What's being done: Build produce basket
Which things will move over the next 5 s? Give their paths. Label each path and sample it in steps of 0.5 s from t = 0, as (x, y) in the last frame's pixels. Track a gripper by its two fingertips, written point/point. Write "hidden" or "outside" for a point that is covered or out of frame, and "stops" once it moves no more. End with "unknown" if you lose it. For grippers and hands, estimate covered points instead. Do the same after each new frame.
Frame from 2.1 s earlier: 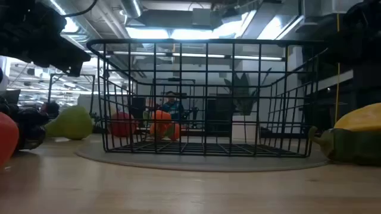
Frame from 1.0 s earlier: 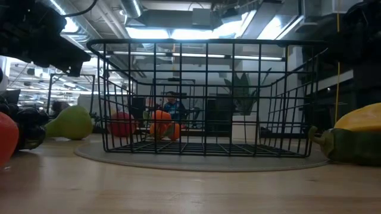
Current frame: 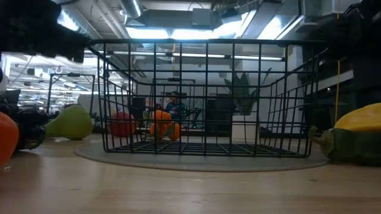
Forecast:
robot's left gripper: (94, 39)/(91, 37) outside outside outside outside outside outside (108, 41)/(107, 37) (119, 27)/(120, 26) (137, 62)/(138, 62) (136, 99)/(136, 99)
robot's right gripper: (313, 31)/(305, 40) outside outside/(333, 8) outside/(379, 72) outside (372, 88)/(366, 96) (372, 88)/(366, 96) (347, 89)/(343, 95) (339, 87)/(337, 93) stops

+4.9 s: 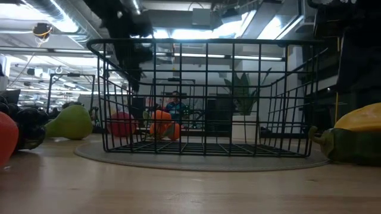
red pomegranate: (122, 124) (122, 124) (122, 124) (122, 124) (122, 124) (122, 124) (122, 124) (119, 125) (116, 125) stops
robot's left gripper: (137, 92)/(138, 92) (139, 107)/(139, 107) (142, 113)/(141, 113) (140, 116)/(140, 116) (140, 116)/(139, 116) (140, 117)/(139, 117) (140, 117)/(139, 117) (139, 120)/(138, 120) (138, 126)/(137, 127) stops

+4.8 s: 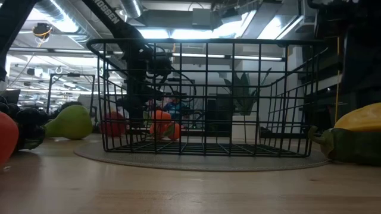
red pomegranate: (113, 124) (113, 124) (110, 124) (108, 124) (105, 124) (109, 119) (121, 103) hidden hidden (217, 0) (179, 63)
robot's left gripper: (139, 124)/(137, 126) (137, 121)/(135, 123) (132, 123)/(130, 124) (128, 123)/(125, 124) (123, 123)/(122, 123) (126, 121)/(126, 121) (141, 94)/(141, 94) (179, 36)/(179, 36) outside outside outside
robot's right gripper: (348, 86)/(345, 92) (347, 85)/(344, 91) (345, 82)/(342, 90) (345, 82)/(342, 90) (346, 82)/(342, 90) (346, 82)/(342, 90) (346, 83)/(342, 90) (346, 83)/(342, 90) (338, 83)/(335, 89) stops

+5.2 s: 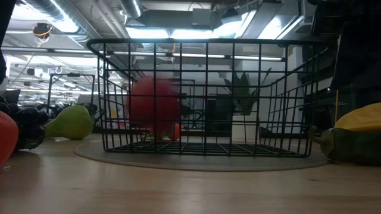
red pomegranate: (154, 105) (158, 117) (148, 117) stops
green pear: (71, 123) (71, 123) (71, 123) (71, 123) (72, 123) (75, 123) (111, 124) (115, 124) (118, 124) stops
robot's left gripper: outside (174, 27)/(172, 26) (147, 45)/(146, 42) (107, 70)/(107, 67) (42, 90)/(43, 87) (57, 118)/(59, 118) (107, 115)/(108, 115) (90, 119)/(93, 119) (98, 130)/(101, 130) (98, 130)/(102, 130) (94, 136)/(97, 136)

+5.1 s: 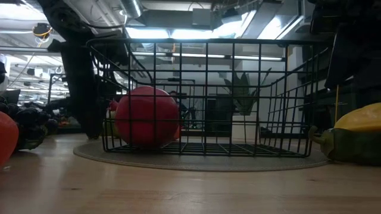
green pear: (118, 124) (120, 124) (120, 124) (121, 124) (122, 124) (123, 124) (124, 124) (124, 124) hidden hidden (152, 74)
robot's left gripper: (94, 138)/(98, 138) (99, 133)/(102, 133) (91, 134)/(95, 135) (90, 133)/(95, 134) (95, 132)/(101, 134) (93, 136)/(99, 137) (96, 137)/(97, 138) (99, 134)/(99, 134) (120, 102)/(120, 102) (130, 83)/(130, 83) (148, 50)/(148, 50)

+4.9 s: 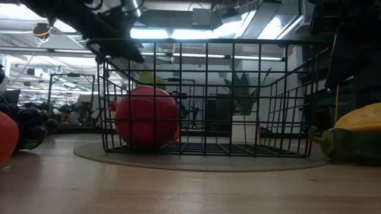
green pear: (150, 81) (161, 45) (164, 32) (172, 16) (186, 11) (209, 7) (212, 12) (215, 19) (228, 32) (234, 37) (234, 38)
robot's left gripper: (145, 58)/(145, 58) (156, 17)/(156, 17) outside outside outside outside outside outside outside (237, 4)/(237, 4) (237, 4)/(237, 4)
robot's right gripper: (331, 82)/(329, 88) (331, 82)/(329, 88) (331, 82)/(329, 88) (331, 82)/(329, 88) (336, 83)/(333, 89) (366, 77)/(358, 85) outside/(375, 73) outside outside outside outside

